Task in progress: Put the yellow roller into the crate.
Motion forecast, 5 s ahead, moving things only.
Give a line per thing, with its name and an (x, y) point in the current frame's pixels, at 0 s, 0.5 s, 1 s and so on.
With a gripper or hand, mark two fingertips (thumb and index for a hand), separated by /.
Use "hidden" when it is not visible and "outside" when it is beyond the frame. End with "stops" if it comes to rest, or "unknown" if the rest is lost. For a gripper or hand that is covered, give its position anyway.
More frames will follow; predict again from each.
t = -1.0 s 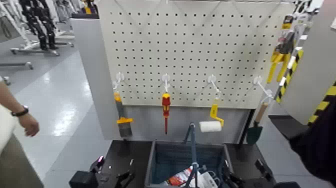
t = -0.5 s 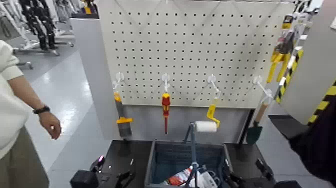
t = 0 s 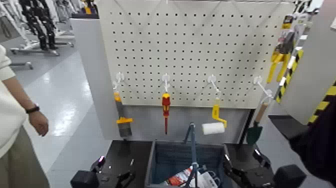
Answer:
yellow paint roller: (215, 119) (211, 118) (212, 118) (212, 119) (211, 118) (212, 118) (212, 119) (212, 119) (212, 119) (215, 121) (222, 128)
human hand: (39, 133)/(44, 136) (40, 135)/(45, 139) (41, 135)/(45, 139) (42, 135)/(46, 139) (41, 139)/(46, 143) (37, 156)/(43, 160) (34, 173)/(40, 177) outside outside outside outside
robot's right gripper: (225, 160)/(254, 154) (224, 146)/(250, 137) (223, 137)/(246, 127) (218, 130)/(238, 119) (212, 127)/(229, 115) (208, 124)/(224, 111) (207, 116)/(215, 109) (209, 112)/(209, 111) (209, 111)/(210, 111) (211, 111)/(211, 111) (219, 114)/(220, 114)

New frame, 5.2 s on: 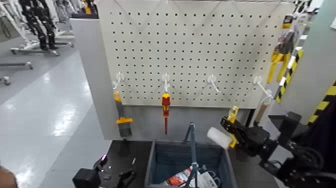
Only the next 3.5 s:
yellow paint roller: (225, 130) (220, 143) (209, 152) (188, 164) (167, 178) stops
robot's right gripper: (223, 121)/(224, 121) (220, 134)/(220, 134) (206, 144)/(206, 143) (200, 146)/(202, 145) (203, 150)/(214, 143) (213, 150)/(230, 141) (221, 154)/(245, 148) (227, 163)/(258, 161)

